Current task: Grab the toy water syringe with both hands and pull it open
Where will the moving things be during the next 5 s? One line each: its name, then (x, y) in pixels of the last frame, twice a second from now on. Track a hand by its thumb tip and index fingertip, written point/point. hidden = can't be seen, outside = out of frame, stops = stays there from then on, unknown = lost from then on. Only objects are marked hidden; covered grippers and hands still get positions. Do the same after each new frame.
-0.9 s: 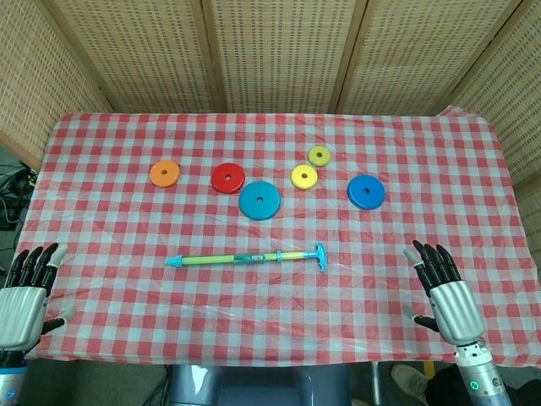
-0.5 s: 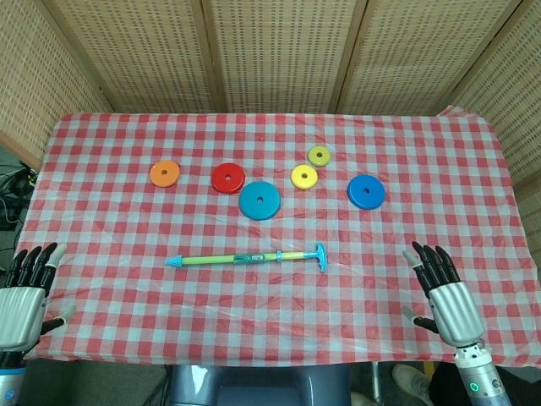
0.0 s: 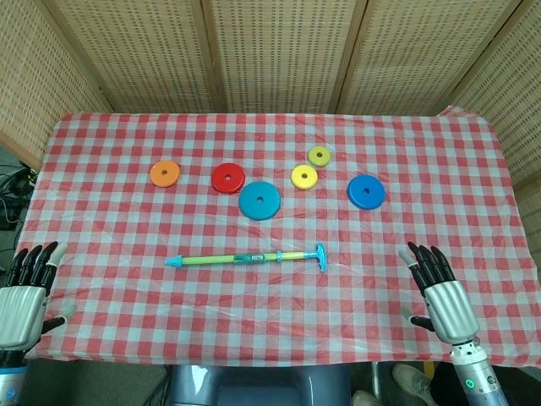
green and blue toy water syringe: (246, 259) (246, 259) (246, 259) (246, 259) (246, 259) (247, 259) (249, 259) (252, 243) (254, 223) (263, 215) (266, 213)
left robot hand: (75, 307)/(66, 244) (76, 303)/(67, 241) (74, 301)/(64, 239) (72, 298)/(61, 236) (73, 296)/(63, 234) (74, 295)/(64, 233) (76, 295)/(65, 234) (90, 289)/(83, 230) (124, 256)/(124, 216) (171, 228)/(173, 199) (194, 225)/(201, 200)
right robot hand: (402, 310)/(399, 251) (374, 289)/(369, 236) (336, 276)/(328, 243) (315, 268)/(306, 243) (309, 264)/(303, 243) (310, 264)/(306, 248) (313, 263)/(311, 252) (320, 247)/(318, 236) (325, 229)/(325, 218) (332, 222)/(333, 211) (336, 220)/(337, 209)

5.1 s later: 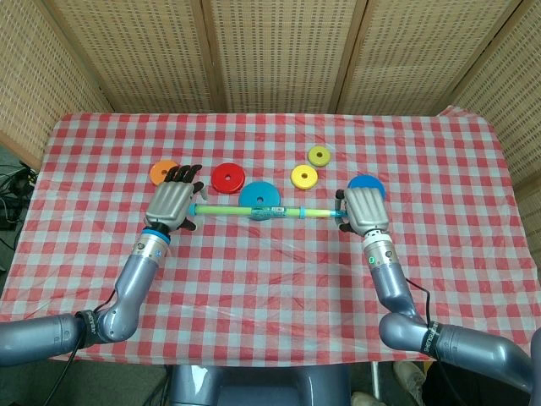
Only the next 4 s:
green and blue toy water syringe: (267, 212) (268, 213) (271, 215) (269, 215) (265, 215) (266, 212) (272, 211) (295, 223) (299, 225)
left robot hand: (199, 225)/(206, 200) (202, 222)/(209, 201) (205, 220)/(209, 206) (198, 223)/(201, 210) (181, 228)/(183, 213) (160, 229)/(161, 214) (161, 229)/(162, 214) (166, 239)/(174, 191) (150, 249)/(153, 190)
right robot hand: (336, 219)/(337, 208) (336, 220)/(337, 210) (341, 222)/(341, 211) (345, 220)/(347, 210) (358, 216)/(359, 206) (379, 210)/(382, 200) (392, 207)/(396, 197) (413, 227)/(422, 194) (416, 228)/(425, 179)

